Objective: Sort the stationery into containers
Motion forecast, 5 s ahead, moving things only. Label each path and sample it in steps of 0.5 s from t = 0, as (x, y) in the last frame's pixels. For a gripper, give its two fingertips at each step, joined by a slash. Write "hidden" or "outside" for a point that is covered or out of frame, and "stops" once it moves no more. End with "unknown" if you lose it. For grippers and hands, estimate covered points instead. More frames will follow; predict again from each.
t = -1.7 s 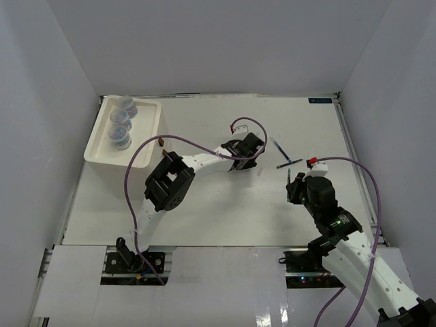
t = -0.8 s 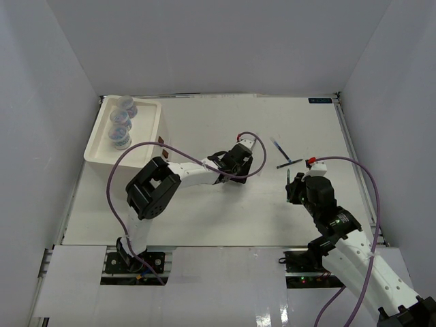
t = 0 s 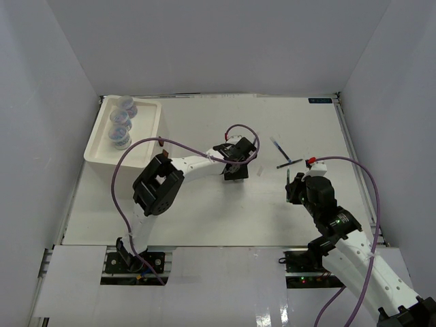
green pen: (288, 185) (286, 186) (276, 188) (251, 185) (234, 172) (223, 162) (218, 162) (218, 160) stops
robot's left gripper: (233, 178)/(243, 177) (236, 175)/(242, 174) (236, 175)/(238, 175) (224, 137)/(227, 137) (210, 133)/(212, 133) stops
robot's right gripper: (287, 186)/(288, 186) (286, 187)/(287, 187) (278, 188)/(279, 188) (252, 187)/(253, 187) (231, 176)/(231, 175) (223, 162)/(223, 161) (218, 163)/(219, 162) (217, 161)/(218, 160) (217, 161)/(218, 161) (216, 158)/(216, 158) (215, 158)/(216, 158)

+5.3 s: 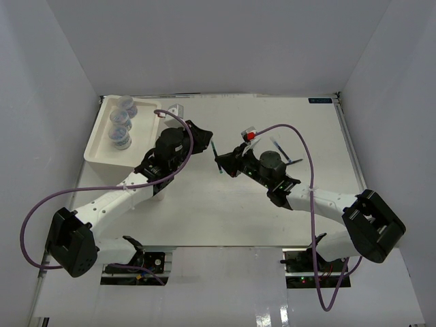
green pen: (216, 157) (217, 153) (215, 148) (220, 147) (225, 146) (227, 146) (230, 143) (237, 125) (244, 105) (243, 124) (244, 126)
clear pen cap: hidden hidden hidden hidden hidden hidden (229, 123) (237, 105) (246, 84) (242, 105) (240, 107)
robot's left gripper: (209, 133)/(211, 133) (210, 131)/(212, 130) (210, 125)/(212, 124) (216, 125)/(219, 125) (220, 126)/(223, 126) (223, 126)/(226, 126) (228, 126)/(231, 126) (234, 132)/(236, 132) (231, 167)/(234, 167) (213, 142)/(230, 141) (225, 126)/(244, 122)
robot's right gripper: (216, 157)/(216, 157) (216, 154)/(216, 154) (214, 148)/(215, 147) (223, 145)/(223, 145) (224, 146)/(225, 146) (227, 145)/(228, 144) (230, 143)/(230, 143) (235, 131)/(236, 131) (244, 105)/(245, 104) (243, 127)/(243, 126) (244, 126)/(245, 125)

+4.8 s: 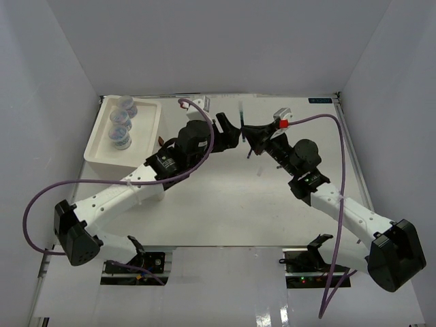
robot's left gripper: (220, 133)/(239, 130) (227, 115)/(246, 111) (236, 105)/(252, 101) (236, 102)/(251, 99) (242, 100)/(245, 99) (242, 105)/(245, 104) (242, 108)/(245, 107) (242, 107)/(245, 106) (243, 105)/(245, 104) (242, 106)/(244, 105) (244, 109)/(246, 108)

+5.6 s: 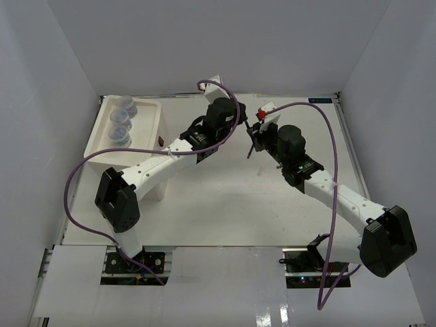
green pen: (249, 128) (246, 129) (245, 141) (242, 163) (228, 178) (226, 192) stops
robot's left gripper: (243, 110)/(245, 109) (241, 110)/(243, 109) (241, 121)/(243, 121) (240, 141)/(243, 141) (227, 156)/(230, 156) (227, 172)/(230, 172) (224, 170)/(232, 170) (216, 162)/(236, 164) (196, 159)/(217, 163) (192, 162)/(213, 166) (190, 160)/(212, 165)
robot's right gripper: (247, 128)/(248, 127) (245, 131)/(246, 131) (245, 143)/(246, 142) (242, 152)/(255, 141) (254, 174)/(272, 163) (260, 179)/(280, 173) (261, 179)/(281, 175) (277, 173)/(296, 175) (285, 165)/(300, 170) (284, 161)/(295, 167) (284, 163)/(292, 167)

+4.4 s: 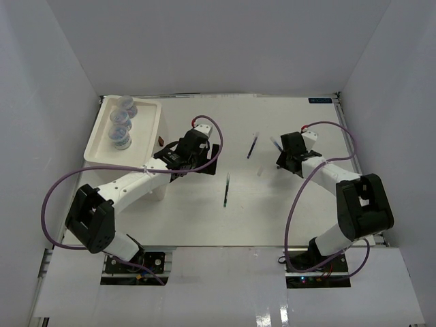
black pen: (290, 163) (291, 165) (292, 166) hidden (301, 162) (297, 163) stops
clear pen cap: (260, 171) (260, 171) (260, 171) (260, 171) (260, 171) hidden hidden hidden hidden (243, 184) hidden
robot's left gripper: (192, 162)/(213, 166) (190, 160)/(212, 165) (190, 160)/(211, 164) (194, 160)/(215, 165) (234, 171)/(253, 178) (245, 170)/(261, 177) (254, 169)/(263, 174) (251, 178)/(253, 180) (237, 173)/(243, 187) (237, 169)/(251, 175) (240, 191)/(253, 188)
robot's right gripper: (284, 162)/(295, 167) (284, 162)/(292, 167) (291, 169)/(293, 171) (303, 173)/(304, 173) (299, 168)/(300, 168) (296, 169)/(297, 169) (296, 170)/(297, 170) stops

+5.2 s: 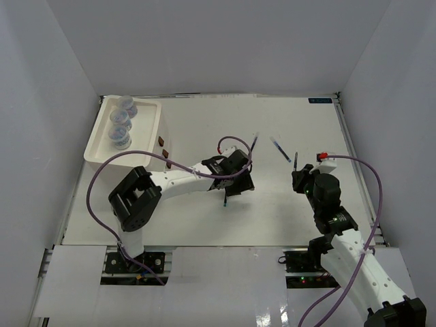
black pen: (295, 166) (295, 166) (294, 167) (294, 167) (293, 168) (293, 168) (290, 170) (274, 176) (256, 178) (243, 172) (233, 164)
robot's left gripper: (240, 192)/(253, 188) (241, 191)/(252, 185) (239, 179)/(248, 173) (239, 177)/(249, 172) (240, 178)/(249, 175) (243, 180)/(248, 178) (245, 179)/(247, 178) (241, 175)/(243, 175) (232, 140)/(234, 140) (222, 131)/(223, 130) (214, 129)/(215, 129)
robot's right gripper: (294, 172)/(295, 172) (294, 172)/(295, 173) (293, 173)/(295, 173) (293, 173)/(294, 173) (292, 175)/(293, 175) (292, 174)/(293, 175) (289, 176)/(291, 176) (272, 179)/(273, 178) (258, 183)/(259, 183) (239, 175)/(240, 174) (231, 165)/(232, 164)

